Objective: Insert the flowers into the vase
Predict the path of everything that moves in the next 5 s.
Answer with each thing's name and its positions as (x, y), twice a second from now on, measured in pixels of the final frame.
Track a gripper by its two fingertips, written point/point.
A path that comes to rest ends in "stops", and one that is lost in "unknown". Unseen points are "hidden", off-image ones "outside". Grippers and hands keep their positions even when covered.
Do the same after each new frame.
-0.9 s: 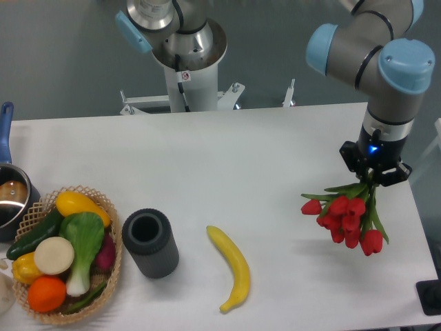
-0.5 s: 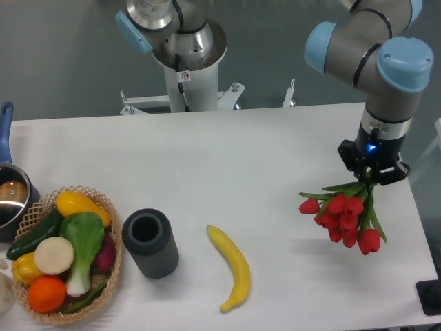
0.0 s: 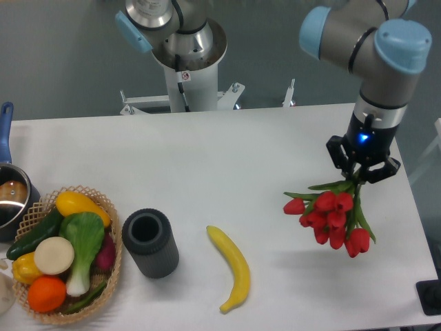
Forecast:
red tulip bouquet: (333, 213) (281, 212) (220, 206) (157, 186) (124, 184) (116, 199) (120, 214) (124, 222) (125, 224) stops
gripper: (351, 187)/(351, 187) (302, 192)/(302, 192) (237, 199)/(237, 199) (168, 182)/(168, 182) (138, 185)/(138, 185) (130, 204)/(130, 204) (132, 211)/(132, 211) (141, 224)/(140, 223) (160, 237)/(136, 200) (200, 223)/(169, 187) (282, 203)/(242, 175)

